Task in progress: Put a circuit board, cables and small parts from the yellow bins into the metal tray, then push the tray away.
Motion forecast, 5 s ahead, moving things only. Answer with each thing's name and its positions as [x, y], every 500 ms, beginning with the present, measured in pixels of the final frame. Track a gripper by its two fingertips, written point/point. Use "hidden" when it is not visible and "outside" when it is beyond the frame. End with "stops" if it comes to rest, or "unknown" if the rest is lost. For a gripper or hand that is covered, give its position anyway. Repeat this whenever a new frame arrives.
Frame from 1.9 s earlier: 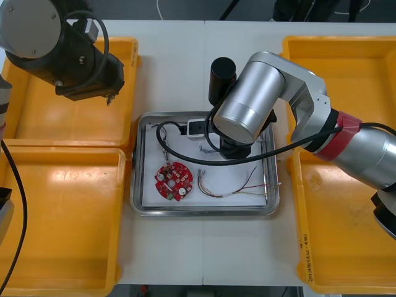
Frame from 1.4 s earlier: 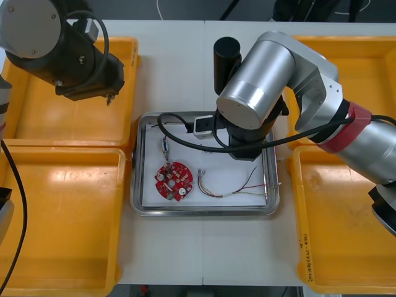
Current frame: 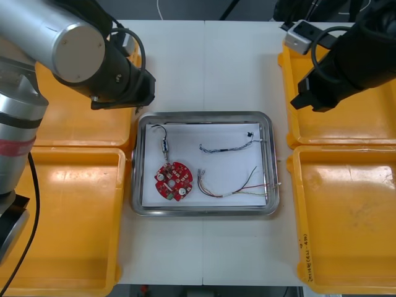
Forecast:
small brass part with black wire: [142, 102] [169, 117] [180, 129] hidden hidden hidden [184, 135] stops
robot's left gripper: [143, 103]/[137, 103] [171, 116]/[165, 116] [182, 128]/[177, 128] [184, 135]/[180, 135] [192, 135]/[173, 135] [186, 131]/[167, 131] [158, 119]/[137, 120] [122, 109]/[100, 111] [85, 117]/[62, 121] [47, 144]/[24, 149] [30, 154]/[5, 159]
robot's right gripper: [293, 105]/[307, 90] [341, 108]/[359, 99] [366, 134]/[387, 130] [374, 155]/outside [385, 167]/outside [394, 170]/outside [395, 169]/outside [390, 170]/outside [368, 176]/[389, 170] [315, 169]/[331, 155] [272, 174]/[285, 156]

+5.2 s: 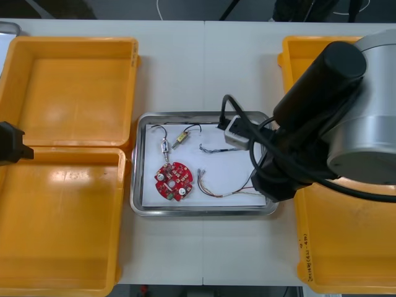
metal tray: [205, 163] [205, 163] [205, 163] [205, 163] [205, 163] [205, 163] [205, 163] [205, 163] [203, 155] [202, 147] [204, 134]
red round circuit board: [174, 181] [174, 181] [174, 181] [174, 181] [174, 181] [174, 181] [174, 181] [174, 181] [172, 173] [170, 165] [173, 152]
multicoloured wire harness: [233, 187] [233, 187] [233, 187] [233, 187] [233, 187] [233, 187] [233, 187] [233, 187] [231, 178] [230, 169] [231, 156]
black and white twisted cable: [230, 146] hidden hidden [230, 146] [230, 146] [230, 146] [230, 146] [230, 146] [228, 138] [226, 130] [228, 119]
small silver part with wire: [164, 143] [164, 143] [164, 143] [164, 143] [164, 143] [164, 143] [164, 143] [164, 143] [162, 137] [161, 131] [164, 119]
small brass part with black wire: [184, 135] [184, 135] [184, 135] [184, 135] [184, 135] [184, 135] [184, 135] [184, 135] [182, 129] [180, 122] [183, 111]
robot's right gripper: [258, 185]/[270, 164] [226, 195]/[230, 172] [210, 205]/[210, 181] [209, 216]/[207, 193] [209, 219]/[207, 197] [208, 221]/[206, 199] [204, 224]/[202, 203] [202, 219]/[202, 208] [201, 213]/[201, 207] [200, 199]/[199, 194] [203, 180]/[203, 175]

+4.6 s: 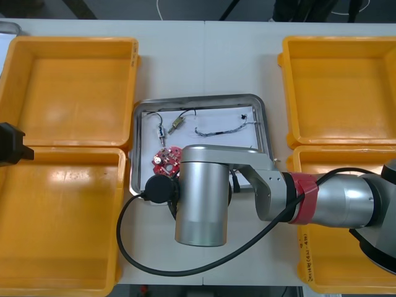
metal tray: [202, 145] [205, 132] [207, 117] [209, 102] [210, 90] [209, 80] [207, 72] [205, 65] [206, 59] stops
red round circuit board: [170, 163] [174, 149] [177, 134] [180, 117] [182, 104] [181, 93] [179, 85] [178, 79] [179, 75] [181, 73] [182, 74]
multicoloured wire harness: [230, 168] [232, 153] [233, 138] [234, 122] [235, 110] [234, 101] [231, 92] [229, 85] [230, 80] stops
black and white twisted cable: [225, 129] [229, 117] [232, 105] [233, 90] [235, 80] hidden hidden hidden hidden hidden hidden
small silver part with wire: [160, 129] [165, 117] [170, 104] [173, 89] [176, 77] [177, 66] [175, 58] [173, 52] [173, 47] [175, 44] [175, 44]
small brass part with black wire: [179, 121] [184, 109] [188, 96] [189, 87] hidden hidden hidden hidden [190, 42] stops
robot's right gripper: [200, 195]/[200, 189] [204, 178]/[204, 173] [208, 165]/[208, 159] [208, 145]/[208, 140] [210, 131]/[210, 126] [208, 119]/[208, 114] [204, 113]/[204, 108] [201, 101]/[201, 97] [203, 97]/[204, 92] [204, 98]/[205, 87] [210, 106]/[210, 87]

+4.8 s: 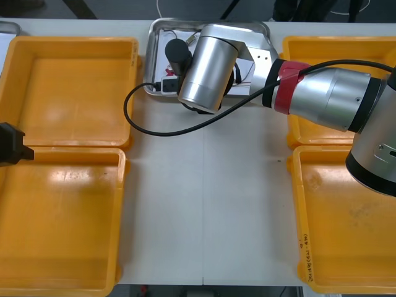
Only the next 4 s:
robot's right gripper: [204, 102]/[205, 83] [212, 105]/[214, 85] [223, 114]/[231, 93] [232, 110]/[248, 93] [293, 110]/[313, 100] [349, 128]/[371, 127] [382, 148]/outside [392, 151]/outside [392, 153]/outside

